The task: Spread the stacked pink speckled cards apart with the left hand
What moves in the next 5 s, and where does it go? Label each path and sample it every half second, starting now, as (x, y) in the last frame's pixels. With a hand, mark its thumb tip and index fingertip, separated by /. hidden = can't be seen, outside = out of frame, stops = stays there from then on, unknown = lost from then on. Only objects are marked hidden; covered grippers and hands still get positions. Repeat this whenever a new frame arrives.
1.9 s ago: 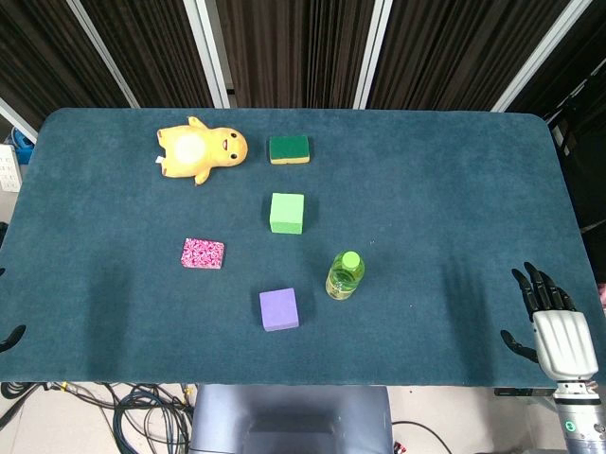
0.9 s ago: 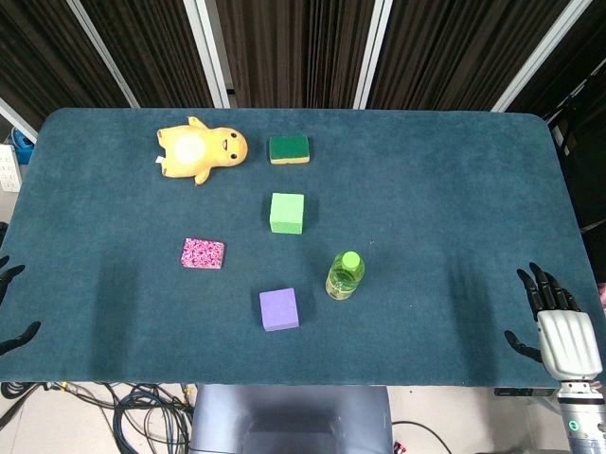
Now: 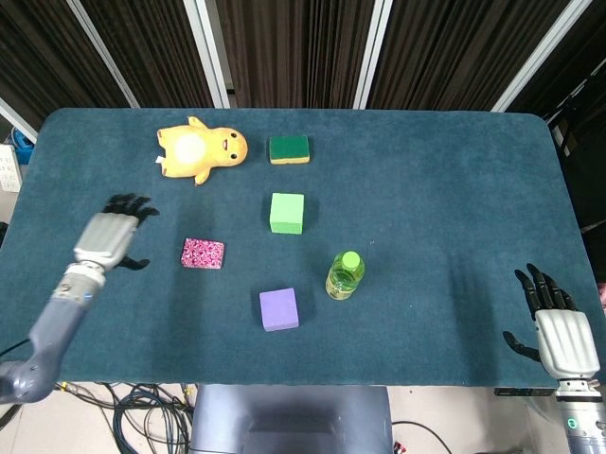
pink speckled cards: (203, 253) (203, 253) (203, 253) (203, 253) (203, 253) (203, 253) (203, 252) (203, 247) (208, 231) (223, 218) (237, 222)
left robot hand: (148, 262)/(158, 213) (188, 273)/(201, 230) (198, 271)/(210, 234) (201, 271)/(212, 238) (200, 271)/(209, 239) (200, 270)/(209, 240) (200, 269)/(208, 239) (199, 265)/(208, 233) (205, 248)/(213, 217) (220, 233)/(229, 204) (234, 236)/(242, 207)

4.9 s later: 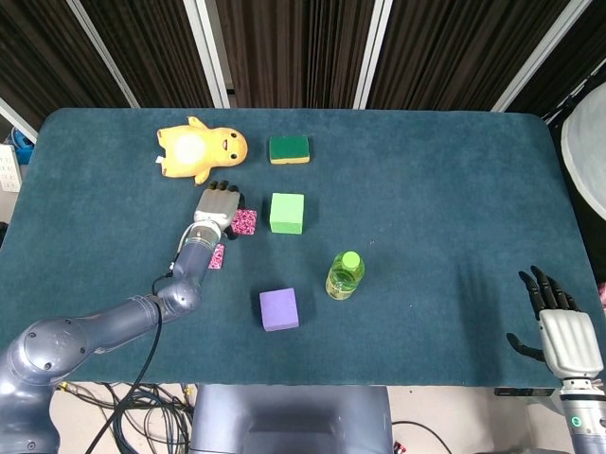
pink speckled cards: (203, 254) (203, 254) (203, 254) (203, 254) (203, 254) (203, 254) (203, 254) (203, 254) (203, 254) (202, 254) (194, 266)
left robot hand: (234, 236)/(242, 207) (233, 236)/(241, 205) (221, 243)/(230, 208) (195, 260)/(205, 222) (185, 273)/(196, 236) (194, 271)/(207, 236) (198, 271)/(209, 239) (197, 271)/(208, 241) (196, 271)/(207, 241) (194, 271)/(207, 240) (187, 284)/(200, 252)

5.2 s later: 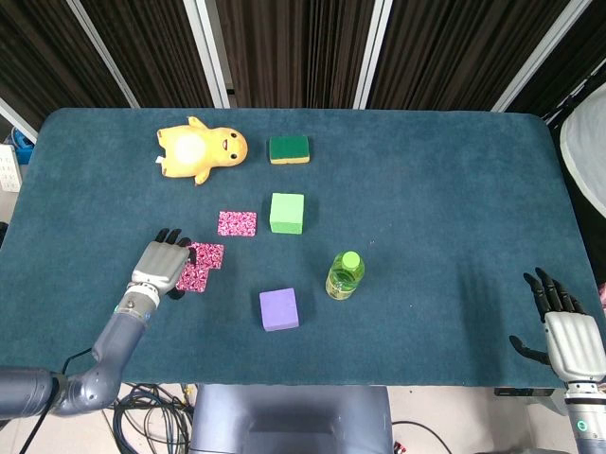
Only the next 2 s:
pink speckled cards: (187, 277) (206, 292) (222, 290) stops
left robot hand: (181, 295)/(194, 262) (199, 310)/(214, 277) (214, 308)/(231, 275) (216, 308)/(234, 268) (208, 283)/(230, 235)
right robot hand: (510, 337)/(525, 274) (515, 337)/(530, 274) (520, 336)/(537, 273) stops

